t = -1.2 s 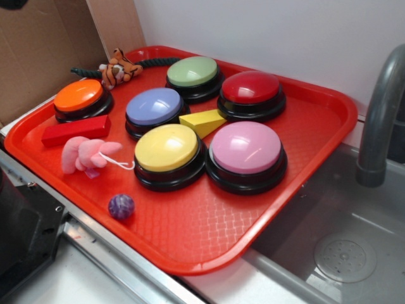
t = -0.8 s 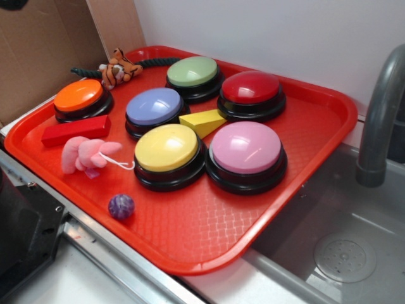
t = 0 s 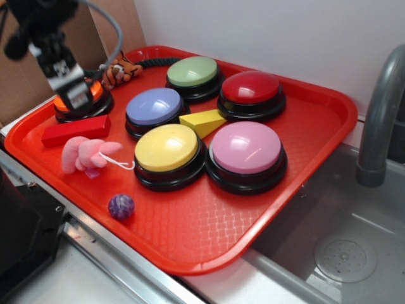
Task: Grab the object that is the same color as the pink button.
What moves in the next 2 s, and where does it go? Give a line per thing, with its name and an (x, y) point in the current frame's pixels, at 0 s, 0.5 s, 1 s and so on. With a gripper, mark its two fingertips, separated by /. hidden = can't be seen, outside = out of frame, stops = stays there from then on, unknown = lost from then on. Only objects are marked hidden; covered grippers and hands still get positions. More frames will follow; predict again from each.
pink plush bunny: (88, 155) (88, 155) (89, 154) (87, 145) (84, 137)
robot's right gripper: (66, 74)/(87, 97) (98, 116)/(101, 144) (102, 134)/(93, 165) (102, 144)/(96, 171) (96, 145)/(97, 164)

